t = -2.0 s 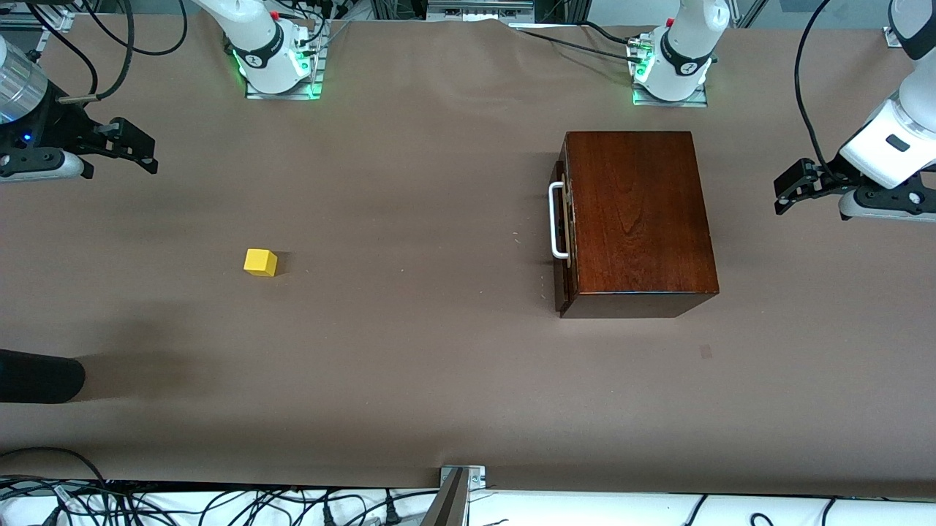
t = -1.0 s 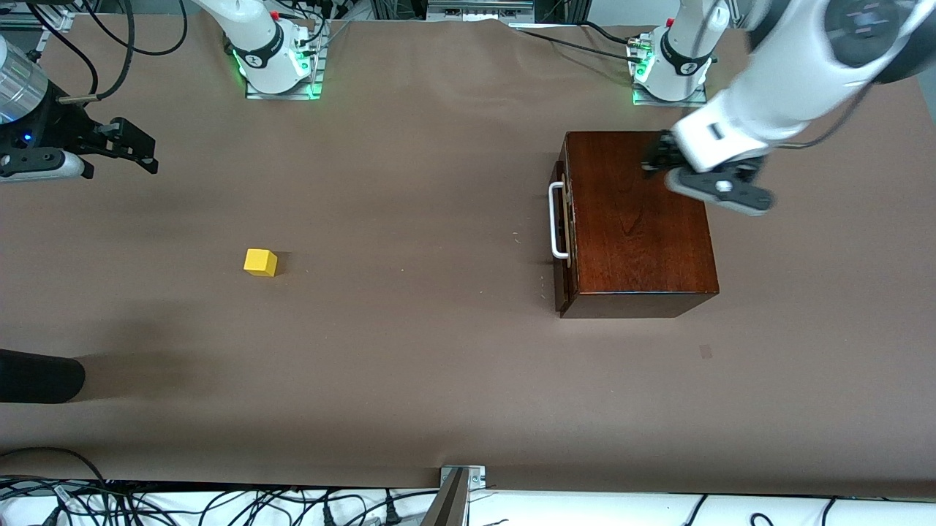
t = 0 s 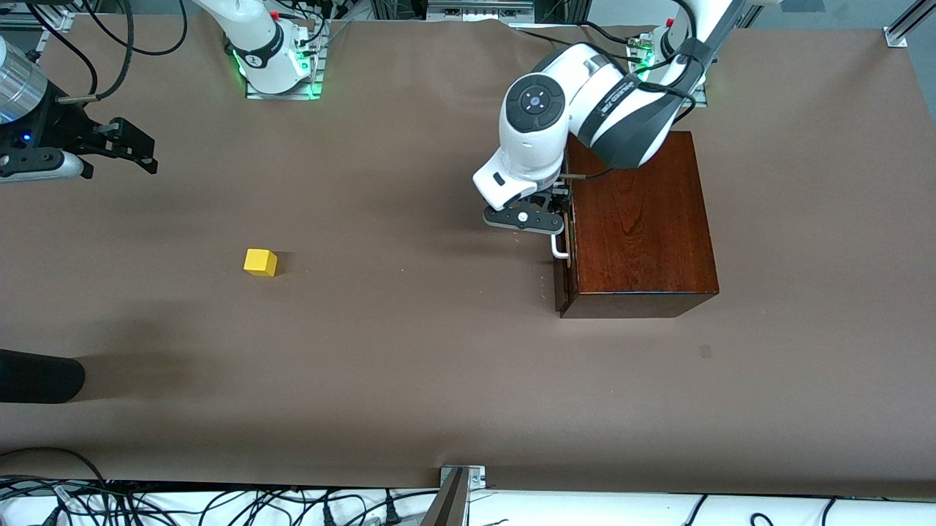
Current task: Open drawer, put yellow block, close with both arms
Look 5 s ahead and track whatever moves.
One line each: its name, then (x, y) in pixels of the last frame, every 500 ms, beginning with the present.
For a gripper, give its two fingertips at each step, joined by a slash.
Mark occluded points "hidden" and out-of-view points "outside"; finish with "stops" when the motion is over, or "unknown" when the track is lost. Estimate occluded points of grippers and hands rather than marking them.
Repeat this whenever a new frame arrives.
wooden drawer with white handle: (623, 221) (623, 221) (623, 221) (623, 221) (623, 221) (623, 221) (623, 221) (623, 221) (617, 221) (600, 221) (583, 221)
robot's left gripper: (504, 202)/(550, 208) (506, 206)/(549, 211) (507, 207)/(548, 208) (500, 217)/(539, 218) (478, 215)/(517, 218) (482, 210)/(523, 207) (518, 223)/(558, 217) (521, 227)/(560, 221) (518, 226)/(556, 221) (490, 221)/(528, 218) (474, 222)/(513, 219)

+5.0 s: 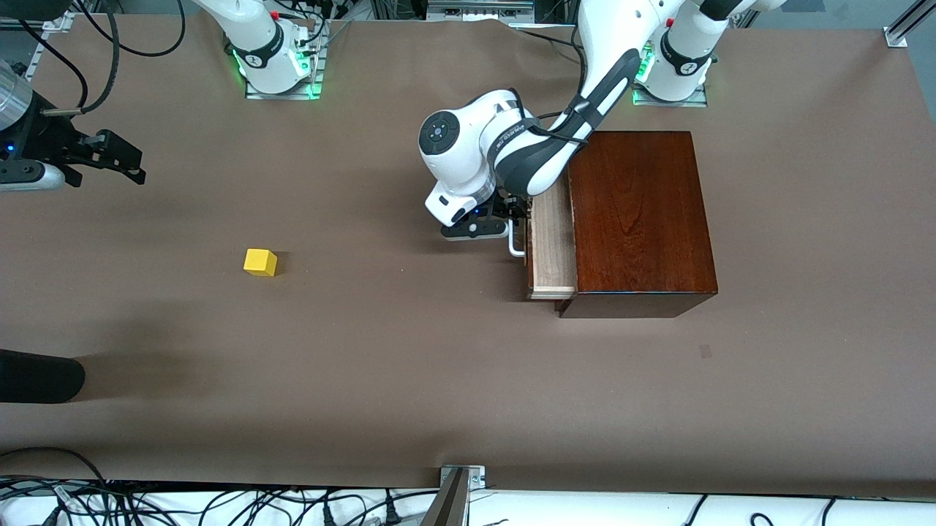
robot's left gripper: (475, 222)/(514, 219) (472, 221)/(510, 219) (463, 211)/(503, 209) (479, 200)/(524, 196) (596, 213)/(653, 214) (735, 210)/(797, 215) (769, 200)/(832, 203) (788, 180)/(847, 182) stops
robot's right gripper: (82, 181)/(141, 179) (103, 198)/(159, 196) (122, 220)/(175, 218) (172, 248)/(220, 244) (202, 263)/(244, 260) (227, 269)/(265, 268) (236, 267)/(273, 266) (246, 267)/(267, 266) (239, 272)/(262, 269) (300, 261)/(323, 246) (421, 220)/(435, 197)

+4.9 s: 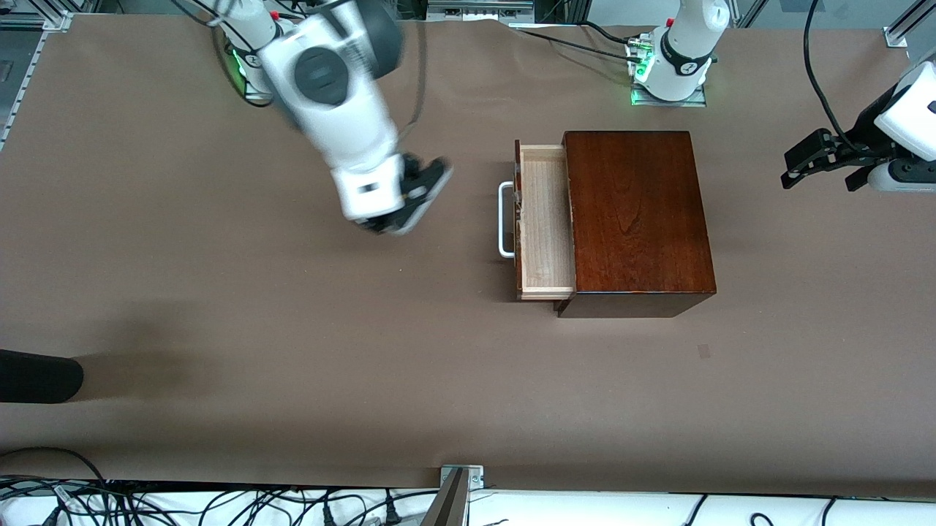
yellow block: hidden hidden (535, 175) (537, 186) (538, 191) (537, 195) (537, 207) stops
robot's left gripper: (786, 181)/(847, 183) (785, 181)/(846, 183) (780, 178)/(842, 182) (781, 178)/(843, 182) (781, 178)/(843, 182) (780, 178)/(842, 182) (770, 176)/(832, 181) (758, 173)/(820, 180) (748, 173)/(810, 181) (660, 159)/(716, 175) (541, 139)/(580, 172)
robot's right gripper: (392, 228)/(410, 206) (503, 196)/(509, 174) (532, 180)/(534, 160) (540, 203)/(540, 184) (543, 203)/(543, 184) (539, 208)/(539, 189) (538, 222)/(539, 195) (546, 217)/(553, 181) (432, 247)/(465, 206) (225, 246)/(284, 211) (133, 206)/(193, 186)

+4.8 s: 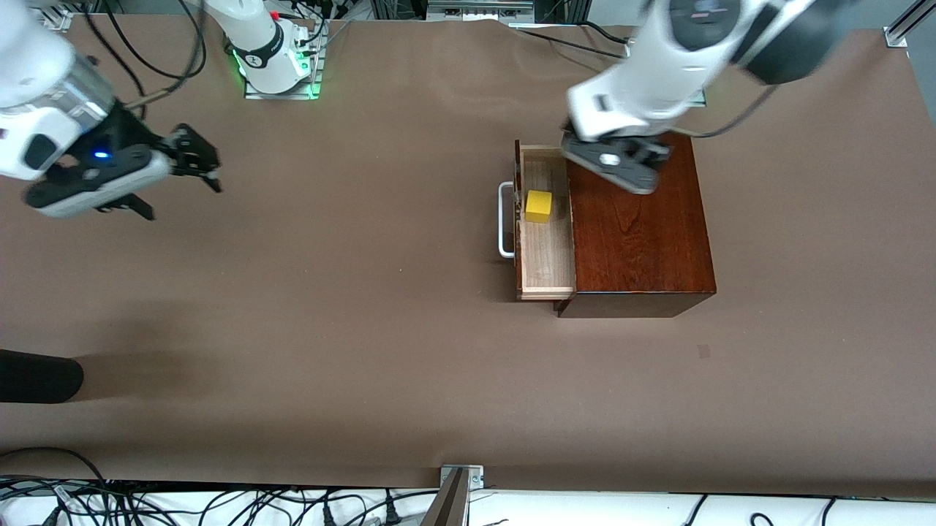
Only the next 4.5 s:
wooden drawer with white handle: (573, 221) (573, 221) (573, 221) (581, 221) (599, 221) (620, 221) stops
robot's left gripper: (580, 143)/(627, 169) (490, 158)/(511, 199) (475, 194)/(474, 234) (501, 203)/(498, 242) (534, 201)/(531, 241) (549, 201)/(548, 242) (540, 183)/(562, 222) (638, 223)/(692, 249) (733, 228)/(798, 244) (760, 193)/(820, 196)
robot's right gripper: (155, 214)/(216, 190) (123, 199)/(181, 186) (126, 190)/(183, 185) (103, 195)/(165, 193) (98, 196)/(161, 194) (106, 202)/(168, 200) (108, 203)/(169, 200) (116, 206)/(176, 202) stops

